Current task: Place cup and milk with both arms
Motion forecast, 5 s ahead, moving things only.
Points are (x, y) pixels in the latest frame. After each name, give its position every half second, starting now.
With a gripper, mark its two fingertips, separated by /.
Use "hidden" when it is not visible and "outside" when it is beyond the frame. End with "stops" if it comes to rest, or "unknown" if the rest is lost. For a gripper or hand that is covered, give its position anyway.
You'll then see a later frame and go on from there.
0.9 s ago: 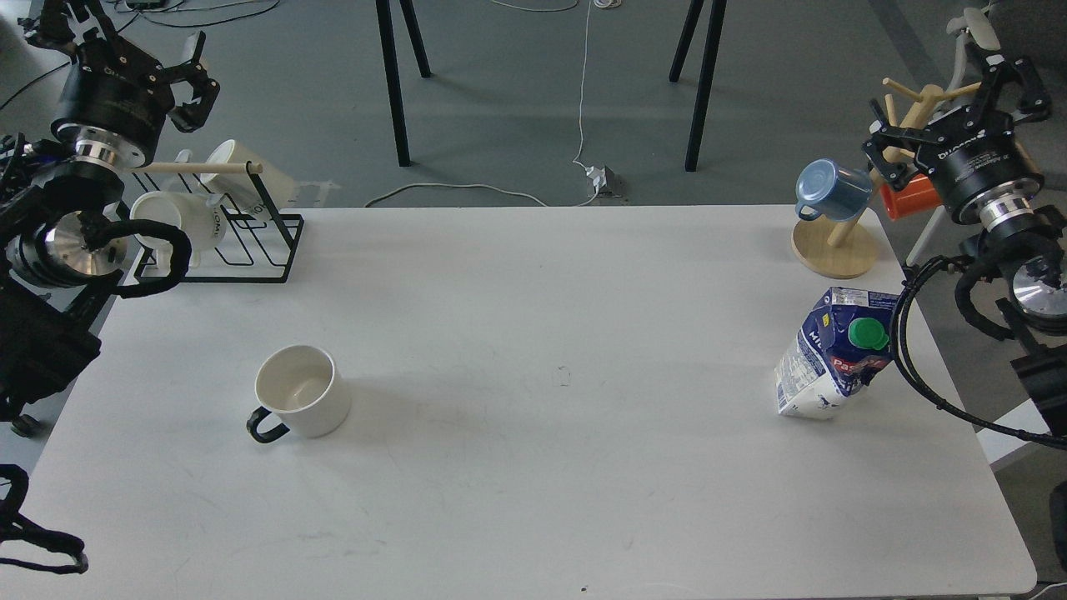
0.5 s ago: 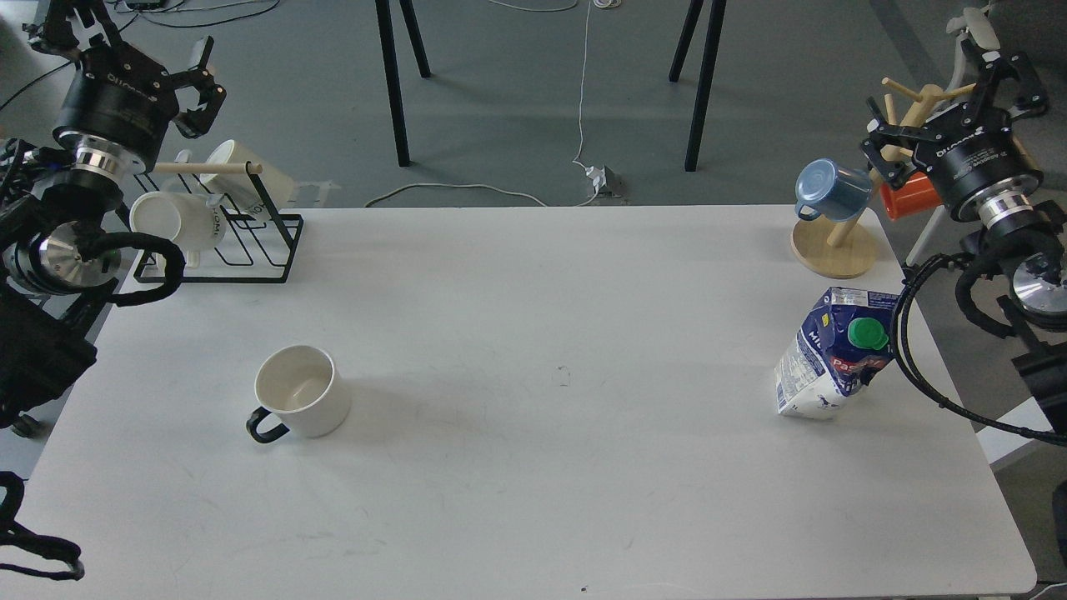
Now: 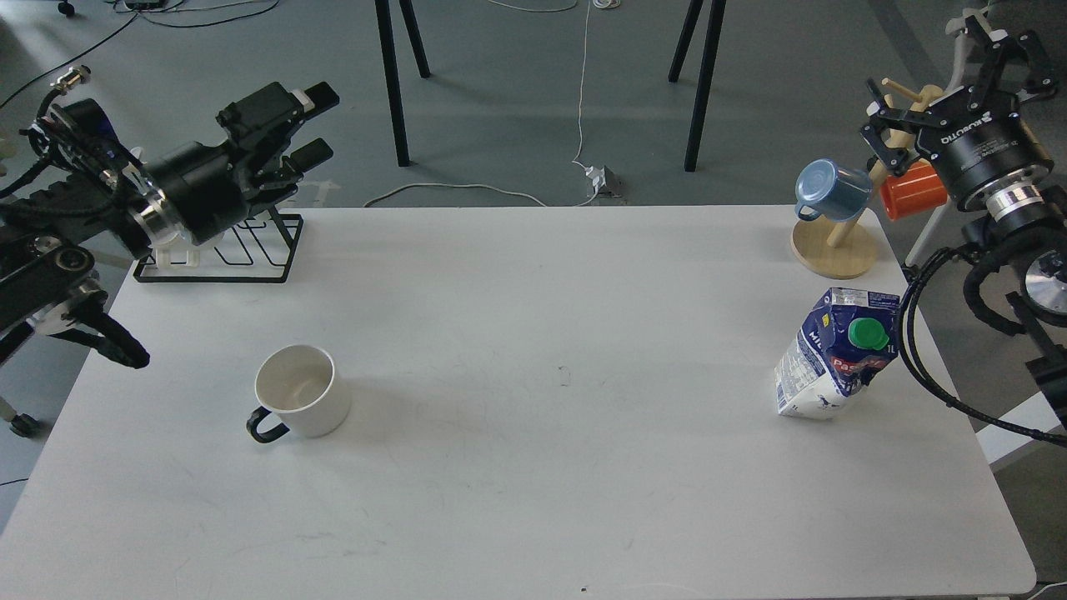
white mug with black handle: (302, 392) (302, 392) (303, 393) (312, 392) (453, 329) (563, 374) (558, 391) stops
robot's left gripper: (326, 99)/(320, 148) (319, 299)/(278, 270) (293, 359)/(263, 334) (290, 362)/(289, 361) (429, 285)/(428, 283) (557, 335)/(554, 331) (546, 355)/(539, 347) (556, 273)/(523, 256) outside/(327, 11) (132, 25)/(218, 78) (139, 42)/(223, 93)
robot's right gripper: (961, 25)/(869, 80) (973, 27)/(877, 80) (989, 27)/(891, 79) (1008, 40)/(908, 89) outside/(915, 42) outside outside outside/(884, 6) (1041, 178)/(937, 213) (969, 352)/(884, 372) (879, 395)/(803, 410)

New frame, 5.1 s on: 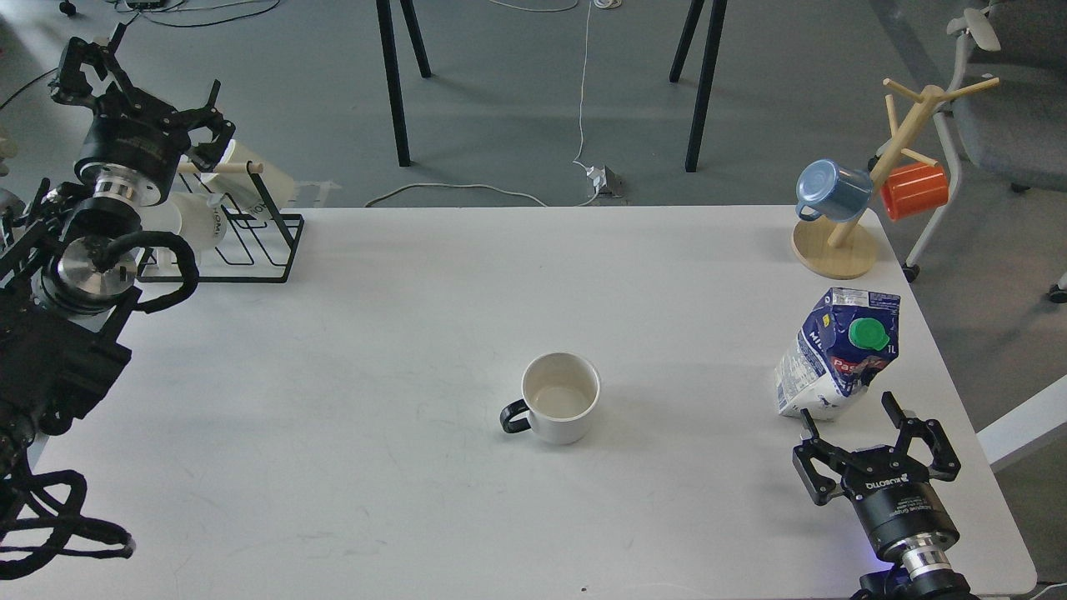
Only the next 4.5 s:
blue and white milk carton: (837, 353) (837, 353) (833, 350) (813, 349) (692, 345) (636, 370) (642, 379) stops
robot's left gripper: (139, 41)/(222, 92) (138, 40)/(221, 91) (136, 42)/(220, 93) (137, 51)/(220, 101) (138, 53)/(220, 104) (140, 57)/(222, 107) (143, 61)/(223, 111) (143, 62)/(224, 112) (137, 55)/(220, 105) (178, 66)/(256, 114)
robot's right gripper: (878, 395)/(802, 410) (884, 371)/(808, 385) (862, 335)/(815, 344) (834, 347)/(816, 351) (706, 343)/(690, 350) (651, 367)/(631, 378) (680, 374)/(628, 402) (695, 397)/(631, 431) (855, 381)/(784, 419) (1032, 110)/(929, 147)

